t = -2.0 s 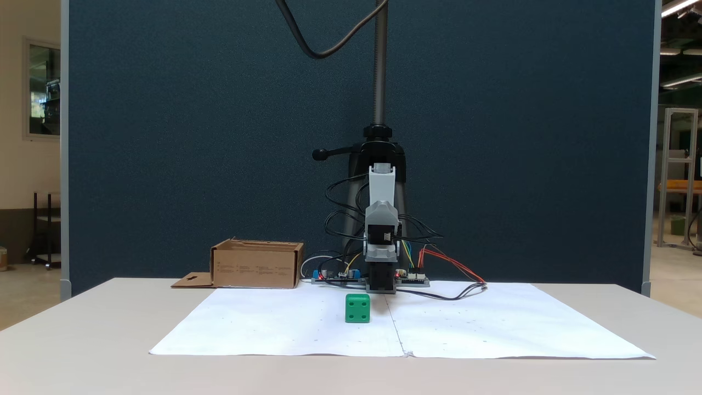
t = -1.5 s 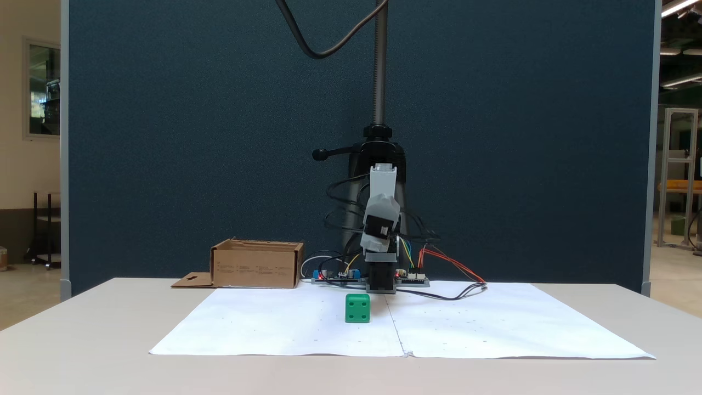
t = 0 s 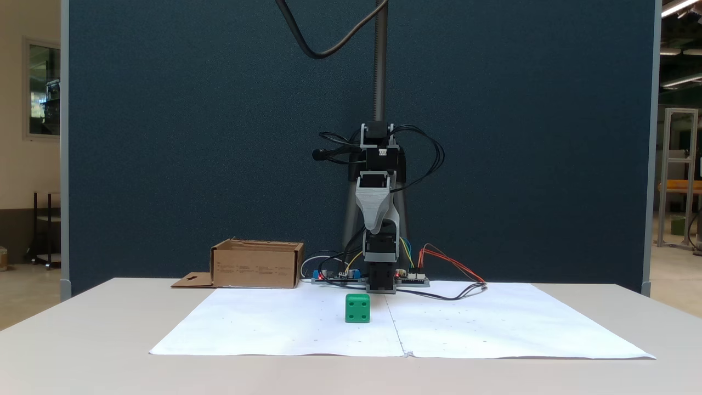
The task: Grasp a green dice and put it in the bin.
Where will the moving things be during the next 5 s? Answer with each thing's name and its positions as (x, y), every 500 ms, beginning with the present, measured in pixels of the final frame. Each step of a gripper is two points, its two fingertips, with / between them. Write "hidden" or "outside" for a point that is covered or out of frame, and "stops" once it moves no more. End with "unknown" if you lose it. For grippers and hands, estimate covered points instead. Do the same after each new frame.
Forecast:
robot gripper: (372, 229)/(374, 234) (358, 235)/(363, 237) (350, 245)/(356, 246) (349, 259)/(355, 258) (350, 267)/(355, 264) (352, 278)/(357, 275) (354, 289)/(358, 286) (356, 301)/(360, 297) (356, 309)/(360, 306) (356, 315)/(360, 310) (355, 320)/(359, 313)

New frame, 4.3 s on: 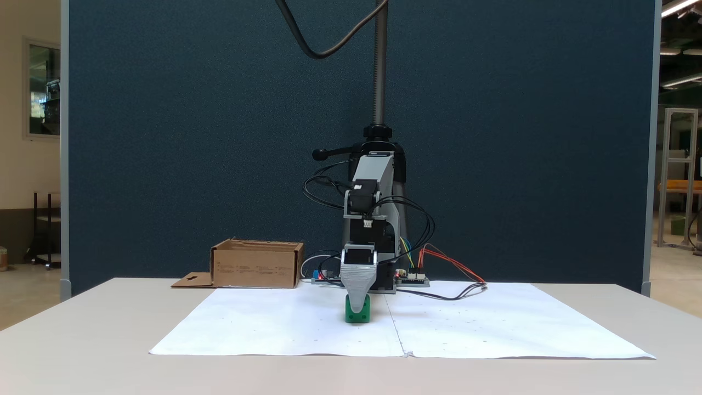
green dice: (358, 308) (358, 308) (356, 308) (343, 265) (313, 234) (259, 219) (257, 219) hidden hidden hidden hidden
robot gripper: (356, 313)/(360, 308) (356, 319)/(360, 313) (353, 320)/(358, 314) (336, 276)/(346, 271) (301, 243)/(319, 241) (242, 224)/(269, 228) (240, 222)/(266, 229) (232, 214)/(260, 225) (245, 193)/(273, 214) (295, 192)/(317, 218) (351, 250)/(359, 259)

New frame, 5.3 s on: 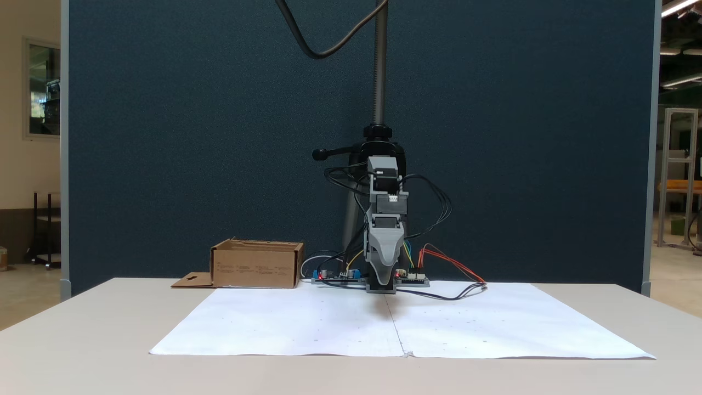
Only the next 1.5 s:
robot gripper: (384, 284)/(385, 283) (380, 219)/(378, 266) (380, 226)/(377, 278) (380, 240)/(375, 292)

